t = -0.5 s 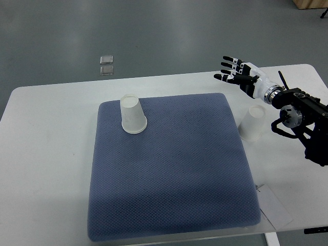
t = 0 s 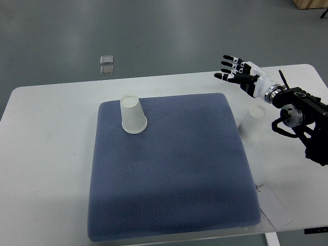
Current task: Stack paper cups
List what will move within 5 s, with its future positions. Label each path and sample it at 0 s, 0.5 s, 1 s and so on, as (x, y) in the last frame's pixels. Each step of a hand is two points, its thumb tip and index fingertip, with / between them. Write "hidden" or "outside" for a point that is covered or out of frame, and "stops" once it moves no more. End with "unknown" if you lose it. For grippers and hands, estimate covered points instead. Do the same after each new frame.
white paper cup: (252, 124) (252, 124) (252, 124) (252, 124) (252, 124) (252, 124) (252, 124) (250, 121) (221, 93) (193, 66) (158, 54)
five-fingered robot hand: (215, 75)/(223, 57) (215, 73)/(224, 55) (214, 72)/(223, 53) (212, 81)/(217, 59) (238, 94)/(226, 60) (255, 116)/(232, 88) (257, 120)/(236, 97) (257, 122)/(237, 103) (229, 93)/(209, 77) (200, 65)/(181, 51) (165, 54)/(145, 42)

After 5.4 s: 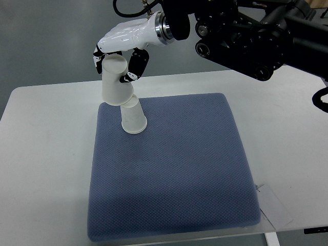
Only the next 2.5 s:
white paper cup: (116, 80) (119, 88) (124, 90) (128, 93) (129, 101) (131, 108)
five-fingered robot hand: (121, 80)/(98, 72) (122, 88)/(102, 79) (126, 90)/(107, 82) (145, 86)/(131, 74) (176, 81)/(169, 62) (207, 75)/(207, 49)

